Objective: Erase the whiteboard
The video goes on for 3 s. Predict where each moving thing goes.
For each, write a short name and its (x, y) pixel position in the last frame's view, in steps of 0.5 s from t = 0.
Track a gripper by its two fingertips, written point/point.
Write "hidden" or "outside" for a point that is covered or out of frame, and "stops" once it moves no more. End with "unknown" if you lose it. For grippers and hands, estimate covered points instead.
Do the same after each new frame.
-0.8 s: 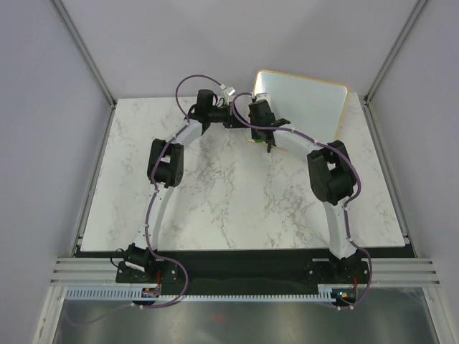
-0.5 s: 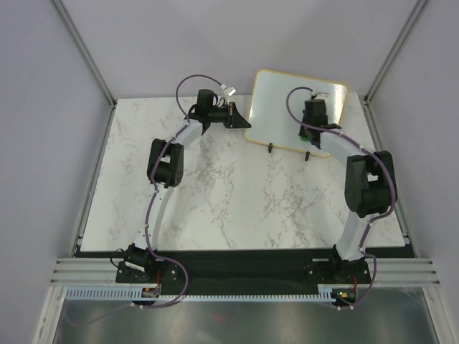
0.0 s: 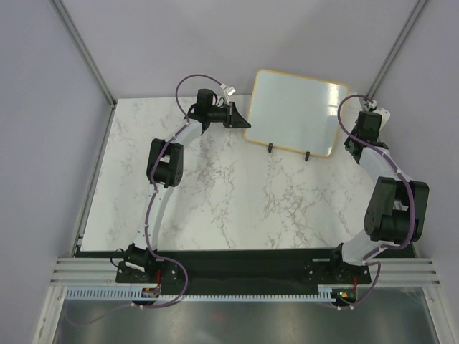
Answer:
robot's left gripper: (249, 125)/(249, 125) (249, 126)/(249, 126) (248, 127)/(250, 127) (244, 129)/(251, 130) (226, 130)/(239, 136) (182, 165)/(200, 180) (167, 190)/(186, 205)
robot's right gripper: (353, 141)/(359, 144) (348, 159)/(358, 166) (346, 155)/(361, 165) (343, 154)/(359, 165) (344, 152)/(364, 164) (324, 169)/(345, 179) (316, 178)/(336, 186)

